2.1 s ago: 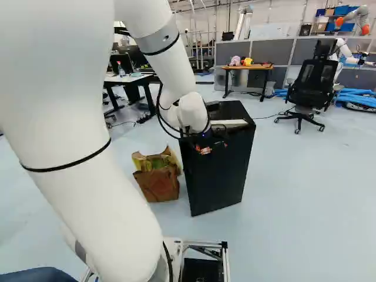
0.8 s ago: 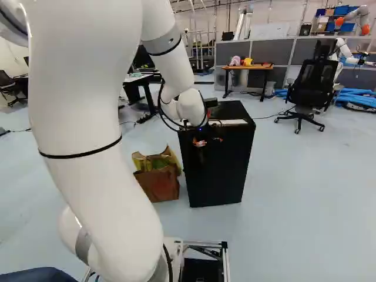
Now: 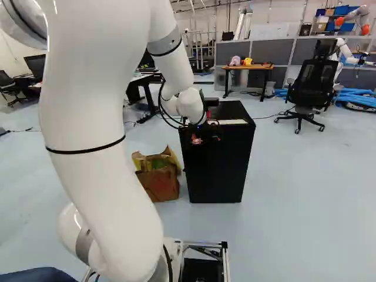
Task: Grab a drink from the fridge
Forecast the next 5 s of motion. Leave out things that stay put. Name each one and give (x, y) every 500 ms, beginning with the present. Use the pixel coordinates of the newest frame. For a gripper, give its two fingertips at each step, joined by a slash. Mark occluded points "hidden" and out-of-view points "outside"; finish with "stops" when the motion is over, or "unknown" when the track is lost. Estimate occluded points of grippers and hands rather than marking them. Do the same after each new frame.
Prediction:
robot gripper: (216, 130)/(220, 132) (216, 129)/(219, 131) (216, 129)/(219, 131) (216, 129)/(219, 131) (216, 132)/(219, 134) (215, 133)/(219, 135) (214, 128)/(219, 131) (211, 123)/(219, 126) (207, 118)/(220, 121) (203, 112)/(218, 115) (200, 108)/(217, 111)

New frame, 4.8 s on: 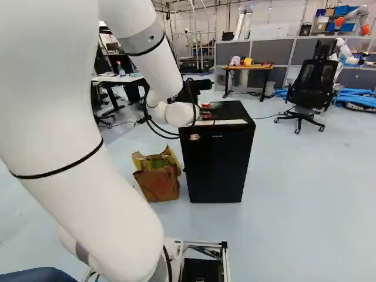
red soda can: (206, 110) (206, 110) (206, 110) (206, 110) (206, 110) (206, 110) (206, 110) (207, 108) (207, 103) stops
robot gripper: (200, 109)/(216, 112) (201, 108)/(217, 110) (202, 107)/(219, 109) (203, 106)/(220, 108) (203, 107)/(220, 109) (203, 107)/(220, 109) (203, 108)/(215, 110) (203, 107)/(213, 109) (202, 103)/(213, 104) stops

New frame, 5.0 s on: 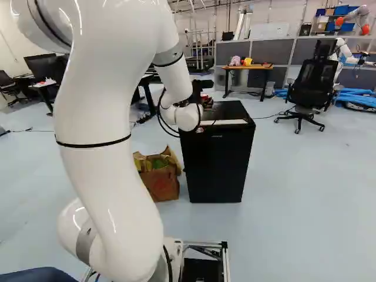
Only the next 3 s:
red soda can: (204, 102) (197, 105) (187, 113) (179, 122) (176, 128) (173, 133) (170, 137)
robot gripper: (200, 102)/(211, 103) (192, 105)/(203, 107) (182, 112)/(194, 114) (173, 120)/(186, 123) (170, 126)/(183, 129) (167, 131)/(180, 134) (164, 135)/(177, 138)

